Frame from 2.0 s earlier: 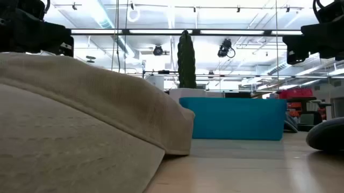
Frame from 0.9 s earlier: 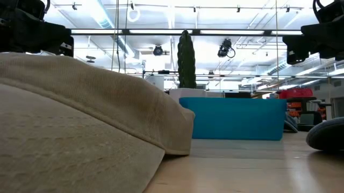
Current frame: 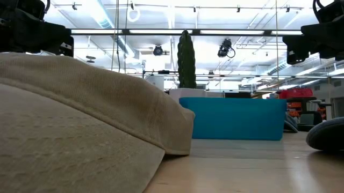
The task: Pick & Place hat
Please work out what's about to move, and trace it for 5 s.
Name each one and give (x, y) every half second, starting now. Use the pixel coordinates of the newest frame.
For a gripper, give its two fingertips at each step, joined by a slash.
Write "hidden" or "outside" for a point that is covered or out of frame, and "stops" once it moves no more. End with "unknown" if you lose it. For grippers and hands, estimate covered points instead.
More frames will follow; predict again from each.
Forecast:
robot's right gripper: (299, 30)/(282, 39) (299, 30)/(282, 39) (299, 30)/(282, 39) (299, 30)/(282, 39) (299, 30)/(282, 39) (299, 30)/(282, 39) (299, 30)/(282, 38) outside/(290, 2) outside outside outside

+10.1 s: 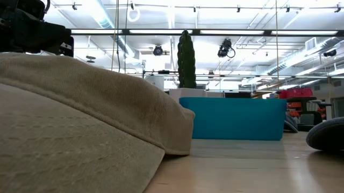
dark navy cap: (338, 134) (338, 134) (338, 135) (324, 127) (286, 106) (248, 85) (224, 80) (222, 101) hidden hidden hidden
robot's right gripper: outside outside outside outside (305, 18)/(305, 18) (255, 56)/(255, 56) (228, 65)/(228, 65) (231, 88)/(231, 88) (227, 106)/(227, 106) (236, 106)/(231, 107) (234, 80)/(225, 83)

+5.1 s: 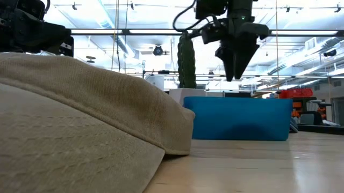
blue-grey cap: (273, 121) (273, 121) (273, 121) (275, 122) (279, 122) (273, 107) (251, 81) (231, 88) (220, 98) hidden hidden
robot's right gripper: (236, 77)/(229, 80) (242, 80)/(244, 82) (255, 96)/(259, 95) (270, 119)/(273, 117) (273, 120)/(273, 120) (270, 97)/(270, 97) (254, 70)/(254, 70) (228, 69)/(228, 69) (219, 95)/(219, 95) (216, 116)/(216, 116) (214, 92)/(214, 93)

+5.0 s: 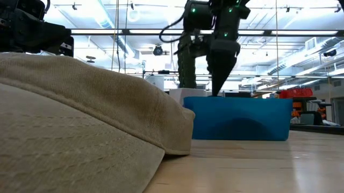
robot's left gripper: (69, 31)/(64, 29) (69, 31)/(64, 29) (69, 31)/(64, 29) (69, 31)/(64, 29) (69, 31)/(64, 29) (69, 31)/(64, 29) (69, 31)/(64, 29) (69, 31)/(64, 29) (69, 31)/(64, 29) (66, 2)/outside outside
robot's right gripper: (214, 92)/(214, 93) (193, 73)/(195, 77) (182, 62)/(182, 66) (213, 29)/(210, 36) (256, 0)/(250, 8) outside/(278, 1) (293, 8)/(282, 15) (285, 41)/(276, 44) (279, 46)/(272, 50) stops

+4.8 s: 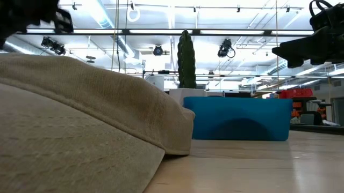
beige cap with orange lining: hidden hidden hidden hidden hidden hidden hidden hidden hidden (55, 42) (74, 47)
robot's left gripper: outside outside outside outside outside outside outside outside outside outside (102, 38)/(102, 38)

